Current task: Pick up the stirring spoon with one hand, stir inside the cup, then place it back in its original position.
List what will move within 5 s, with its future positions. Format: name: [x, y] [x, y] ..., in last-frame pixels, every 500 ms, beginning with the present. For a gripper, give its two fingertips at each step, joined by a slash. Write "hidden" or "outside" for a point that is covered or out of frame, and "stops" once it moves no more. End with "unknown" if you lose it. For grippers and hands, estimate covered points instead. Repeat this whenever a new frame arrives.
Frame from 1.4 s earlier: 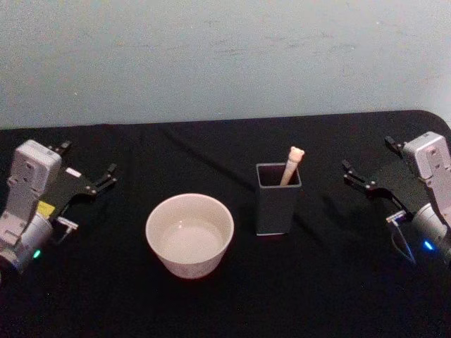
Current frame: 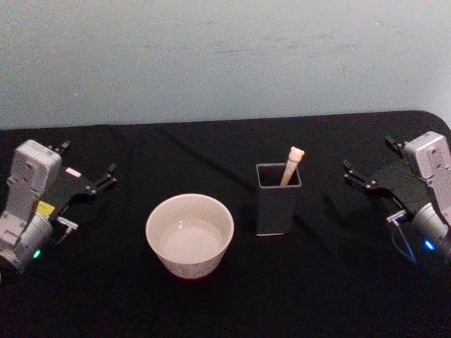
robot's right gripper: [349, 163]/[390, 140] [355, 163]/[393, 141] [331, 192]/[363, 164] [305, 183]/[334, 156] [289, 169]/[318, 147] [281, 164]/[310, 144] [280, 163]/[308, 143] [282, 164]/[310, 145] [282, 164]/[310, 145] [284, 162]/[307, 146] [292, 157]/[301, 151]

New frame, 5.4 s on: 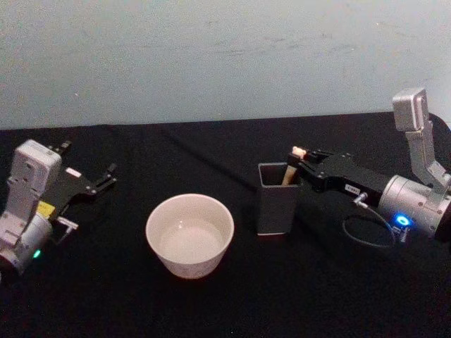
metal spoon with cream bear handle: [283, 188] [283, 188] [288, 167] [293, 145] [293, 127] [273, 123] [249, 137] [226, 178] [216, 213] [199, 227] [183, 220]
robot's right gripper: [294, 156]/[300, 152] [294, 156]/[300, 152] [294, 152]/[300, 148] [304, 122]/[311, 118] [322, 81]/[328, 78] [310, 65]/[316, 62] [267, 93]/[273, 89] [238, 139]/[243, 132] [221, 177]/[226, 169] [204, 194]/[209, 186] [185, 185]/[190, 178]

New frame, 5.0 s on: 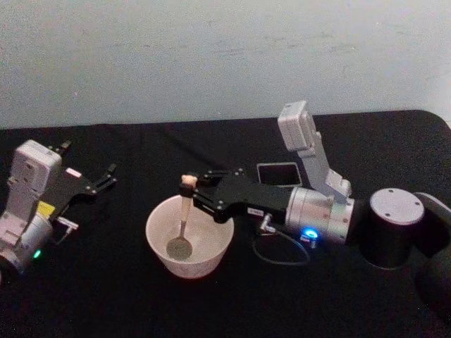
metal spoon with cream bear handle: [183, 220] [198, 203] [209, 202] [210, 222] [194, 228] [202, 223] [210, 218] [209, 214] [195, 213] [189, 198] [208, 190]
robot's right gripper: [185, 185]/[190, 178] [195, 155]/[201, 149] [218, 164]/[223, 157] [215, 194]/[220, 187] [193, 195]/[198, 187] [192, 171]/[198, 164] [216, 171]/[221, 164] [225, 188]/[230, 180] [210, 196]/[215, 188] [193, 166]/[199, 160] [214, 153]/[221, 147]

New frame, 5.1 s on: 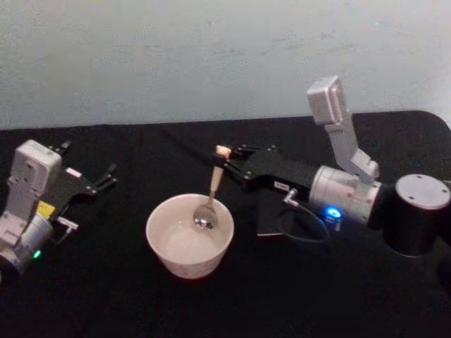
metal spoon with cream bear handle: [213, 190] [221, 214] [195, 217] [188, 195] [201, 196] [213, 185] [233, 154] [275, 128] [300, 127] [298, 145] [291, 168]
robot's right gripper: [219, 156]/[225, 150] [229, 180]/[234, 173] [200, 183]/[206, 175] [193, 161]/[199, 155] [213, 160]/[219, 154] [219, 152]/[225, 146] [244, 114]/[250, 111] [301, 86]/[308, 84] [330, 86]/[337, 83] [318, 108]/[325, 104] [308, 131]/[315, 127]

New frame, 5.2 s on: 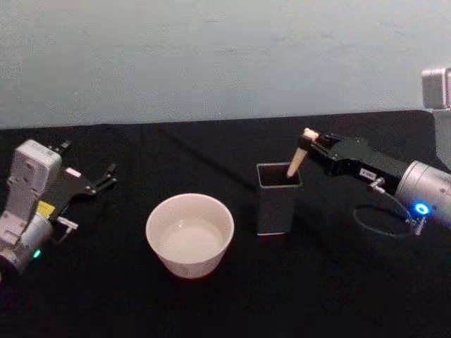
metal spoon with cream bear handle: [289, 177] [284, 188] stops
robot's right gripper: [305, 139]/[311, 135] [299, 154]/[305, 150] [298, 158]/[304, 154] [297, 157]/[305, 153] [289, 160]/[310, 149] [301, 128]/[336, 115] [343, 131]/[389, 120] [345, 162]/[389, 151] stops

